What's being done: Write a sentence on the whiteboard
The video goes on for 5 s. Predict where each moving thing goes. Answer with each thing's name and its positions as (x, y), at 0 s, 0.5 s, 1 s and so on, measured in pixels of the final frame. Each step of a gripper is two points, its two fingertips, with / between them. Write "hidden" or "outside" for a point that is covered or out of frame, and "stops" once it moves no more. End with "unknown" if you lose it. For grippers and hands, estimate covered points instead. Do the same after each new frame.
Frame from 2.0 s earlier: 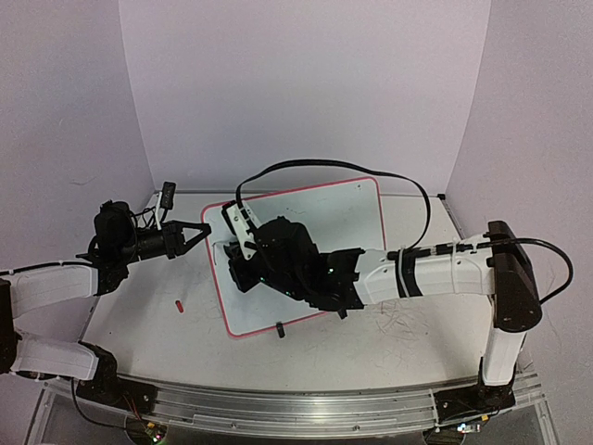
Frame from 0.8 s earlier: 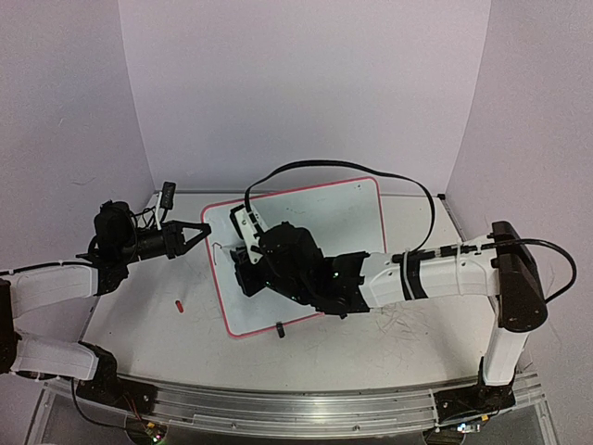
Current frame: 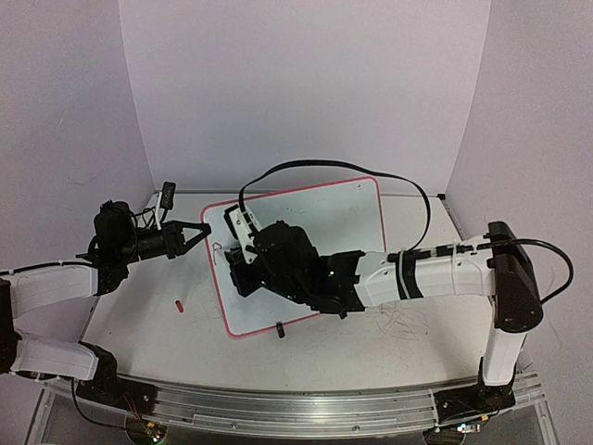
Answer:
white marker pen: (230, 252) (240, 261) (241, 256) (241, 254) (239, 254) (236, 256) (237, 264) (241, 266) (243, 262) (242, 258) (240, 250)
right gripper: (226, 255)/(229, 250) (236, 263)/(239, 259) (237, 259)/(240, 255) (237, 257)/(240, 252) (235, 258)/(238, 253) (234, 259)/(236, 254) (233, 266)/(236, 262) (237, 269)/(240, 264) (239, 264)/(242, 260) (239, 260)/(241, 256) (237, 253)/(240, 248)

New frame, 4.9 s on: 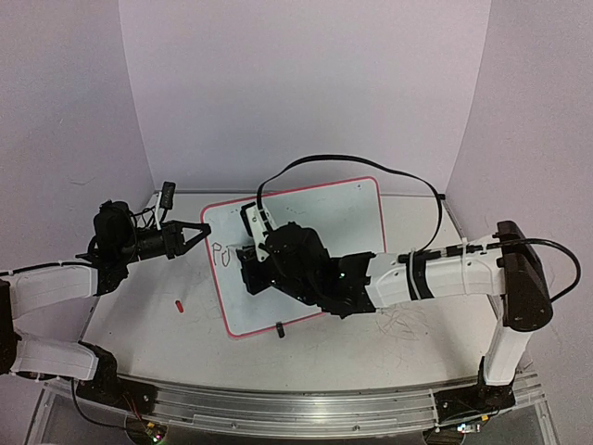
white marker pen: (241, 249) (238, 253) (245, 254) (260, 233) (244, 251) (241, 254) (237, 255) (243, 252) stops
right gripper: (237, 252)/(240, 248) (235, 256)/(238, 251) (241, 256)/(244, 252) (257, 236)/(260, 231) (241, 254)/(244, 249) (238, 256)/(241, 252) (235, 258)/(237, 253) (240, 255)/(243, 250) stops

